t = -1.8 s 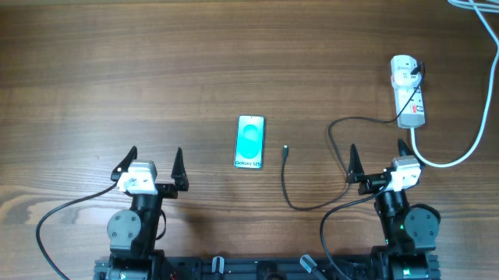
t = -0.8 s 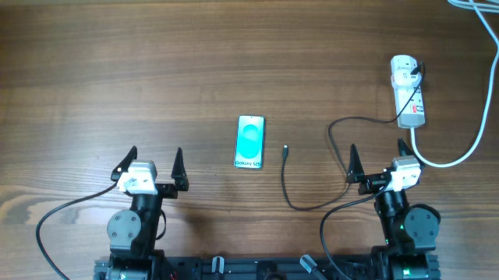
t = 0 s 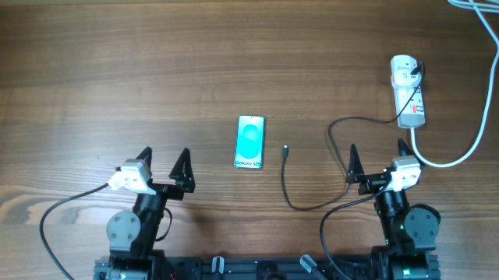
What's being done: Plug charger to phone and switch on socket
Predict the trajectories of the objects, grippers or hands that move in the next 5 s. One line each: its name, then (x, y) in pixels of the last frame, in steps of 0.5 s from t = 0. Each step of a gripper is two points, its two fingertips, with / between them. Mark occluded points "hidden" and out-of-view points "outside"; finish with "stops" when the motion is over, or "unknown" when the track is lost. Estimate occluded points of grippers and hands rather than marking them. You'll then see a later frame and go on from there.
robot's left gripper: (150, 148)/(186, 149) (139, 132)/(176, 145) (140, 115)/(182, 104) (207, 127)/(248, 118) (223, 134)/(262, 130) (229, 134)/(266, 133) (238, 131)/(273, 133) stops

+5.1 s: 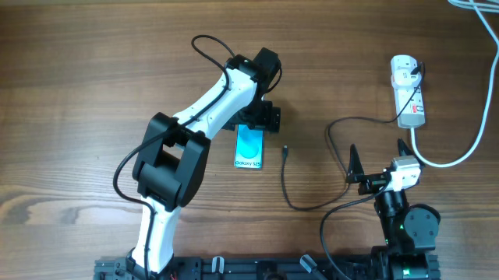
robot's left gripper: (236, 129)/(271, 132) (236, 129)/(271, 132) (236, 129)/(271, 132) (236, 129)/(271, 132) (234, 132)/(269, 135) (233, 138)/(267, 140) (233, 138)/(267, 140) (236, 138)/(270, 142) (235, 139)/(269, 142) (232, 138)/(266, 141) (233, 138)/(264, 141)

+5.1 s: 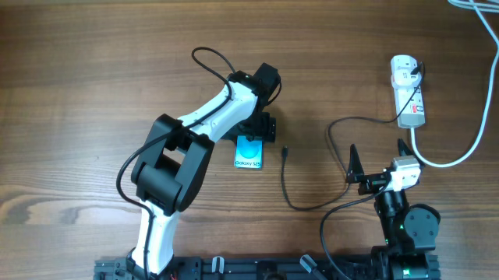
blue-screen Galaxy smartphone: (249, 142) (249, 142) (249, 142) (249, 142) (255, 141) (271, 133) (282, 121) (286, 102) (283, 96) (267, 86) (249, 79)
robot's left gripper: (233, 138)/(265, 141) (233, 139)/(265, 142) (235, 142)/(263, 145) (237, 143)/(262, 145) (241, 142)/(266, 144) (262, 140)/(286, 136) (278, 128)/(295, 112) (283, 111)/(292, 89) (280, 105)/(286, 81) (265, 97)/(269, 72) (249, 91)/(250, 64)

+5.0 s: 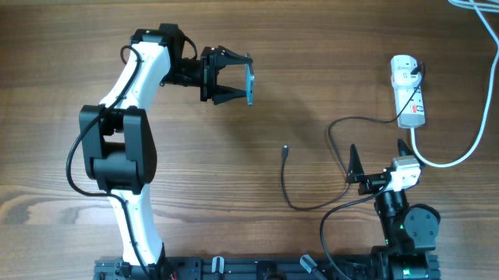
robot's right gripper: (353, 146)/(397, 140) (353, 146)/(397, 140) (353, 146)/(397, 140) (353, 146)/(397, 140) (353, 146)/(397, 140) (353, 146)/(397, 140) (353, 146)/(397, 140) (353, 146)/(397, 140) (353, 146)/(397, 140) (354, 143)/(384, 142) (351, 141)/(381, 130)

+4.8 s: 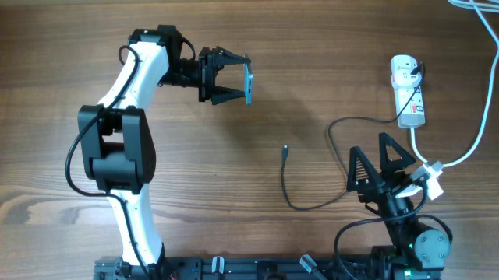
robot's right gripper: (354, 147)/(381, 134) (340, 112)/(373, 105) (280, 120)/(309, 117) (233, 102)/(276, 95) (236, 84)/(267, 84) (241, 83)/(262, 83) (243, 82)/(255, 82) (249, 80)/(250, 80) (248, 79)/(250, 79) (258, 79)/(259, 80) (260, 81)/(260, 83)

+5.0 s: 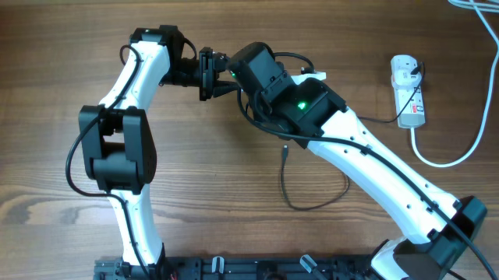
blue-screen Galaxy smartphone: hidden hidden (256, 79) (256, 79) (256, 82) (237, 77) (215, 80) (205, 83) stops
robot's left gripper: (249, 84)/(249, 68) (249, 80)/(249, 74) (249, 78)/(249, 77) (249, 77)/(249, 76) (249, 79)/(249, 79) (239, 73)/(239, 73) (204, 78)/(204, 78) (199, 82)/(199, 81) stops
robot's right gripper: (260, 81)/(260, 83) (259, 80)/(259, 81) (256, 54)/(275, 95) (372, 62)/(410, 97) (328, 104)/(372, 118) (300, 136)/(330, 139) (284, 156)/(304, 158) (282, 155)/(292, 157) (282, 159)/(289, 160) stops

